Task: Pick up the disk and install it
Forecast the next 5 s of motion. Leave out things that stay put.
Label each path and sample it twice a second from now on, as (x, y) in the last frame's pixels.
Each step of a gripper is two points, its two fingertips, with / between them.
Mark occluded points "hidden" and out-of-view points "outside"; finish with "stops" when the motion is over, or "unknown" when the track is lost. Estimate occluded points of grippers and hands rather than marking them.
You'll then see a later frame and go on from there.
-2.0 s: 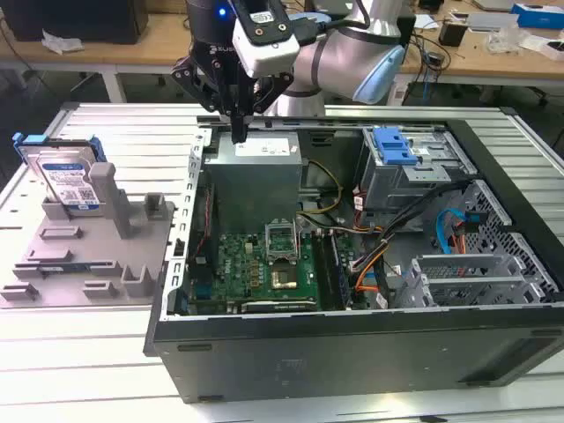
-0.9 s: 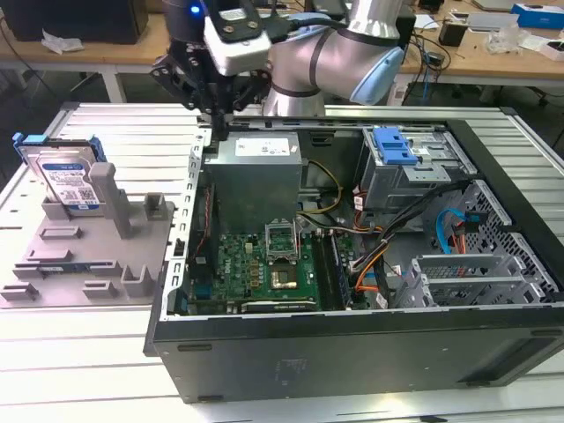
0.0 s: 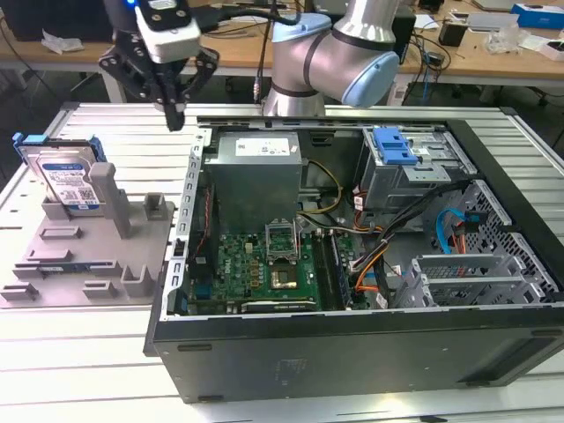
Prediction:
gripper: (170, 127)/(170, 127) (155, 124)/(155, 124) (138, 120)/(137, 120) (120, 117)/(119, 117) (100, 115)/(100, 115) (79, 114)/(79, 114) (60, 112)/(60, 112) stops

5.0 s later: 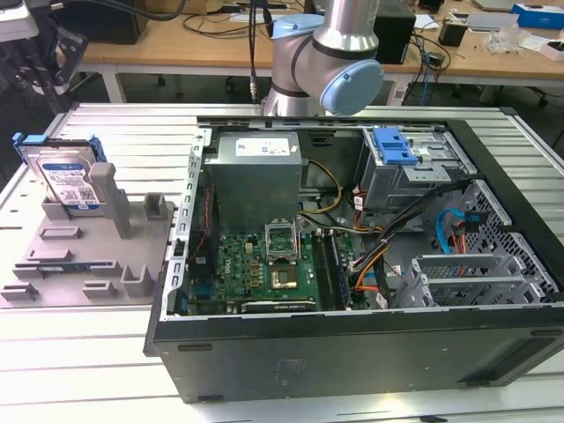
gripper: (59, 111)/(58, 111) (58, 112)/(58, 112) (58, 112)/(58, 112) (57, 112)/(57, 112) (57, 112)/(56, 112) (56, 112)/(55, 112) (64, 109)/(45, 116) (65, 107)/(41, 117) stops

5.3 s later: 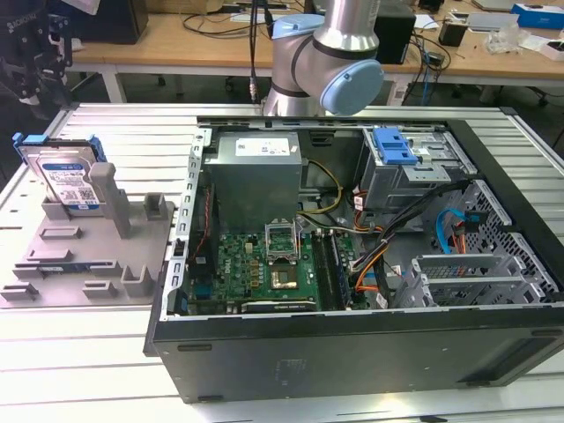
gripper: (58, 106)/(42, 120) (56, 107)/(42, 120) (54, 107)/(43, 121) (53, 107)/(44, 121) (52, 107)/(43, 121) (53, 105)/(44, 119) (53, 105)/(44, 118) (54, 106)/(47, 119) (44, 109)/(36, 122) (37, 110)/(29, 123) (36, 111)/(27, 124)

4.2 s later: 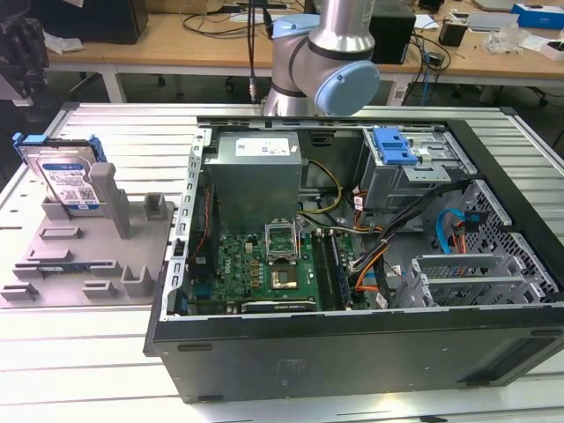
gripper: (41, 110)/(33, 123) (36, 111)/(28, 124) (36, 112)/(26, 124) (35, 112)/(26, 125) (35, 111)/(25, 124) (31, 114)/(22, 127) (33, 119)/(24, 132) (34, 122)/(25, 135) (35, 125)/(25, 138) (35, 128)/(26, 141) (36, 130)/(27, 143)

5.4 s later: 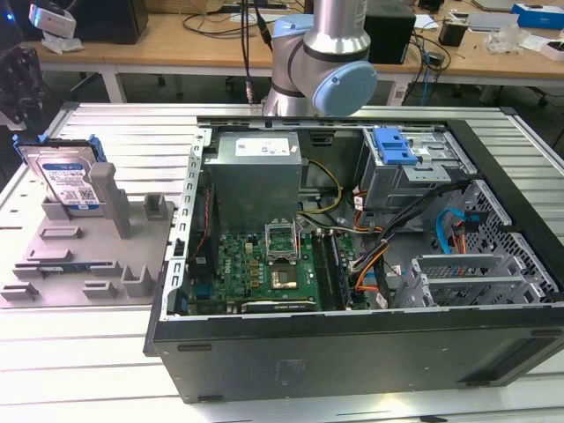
gripper: (37, 132)/(28, 145) (37, 133)/(28, 146) (38, 133)/(27, 150) (39, 134)/(28, 151) (39, 135)/(29, 152) (40, 137)/(29, 153) (41, 138)/(30, 155) (41, 140)/(30, 156) stops

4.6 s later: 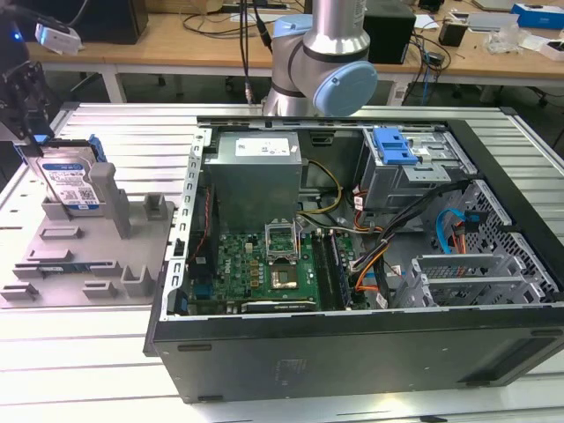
gripper: (42, 142)/(32, 158) (43, 143)/(32, 160) (44, 145)/(33, 161) (44, 146)/(34, 162) (45, 147)/(34, 163) (46, 149)/(35, 165) (46, 150)/(36, 166) (47, 151)/(37, 167) stops

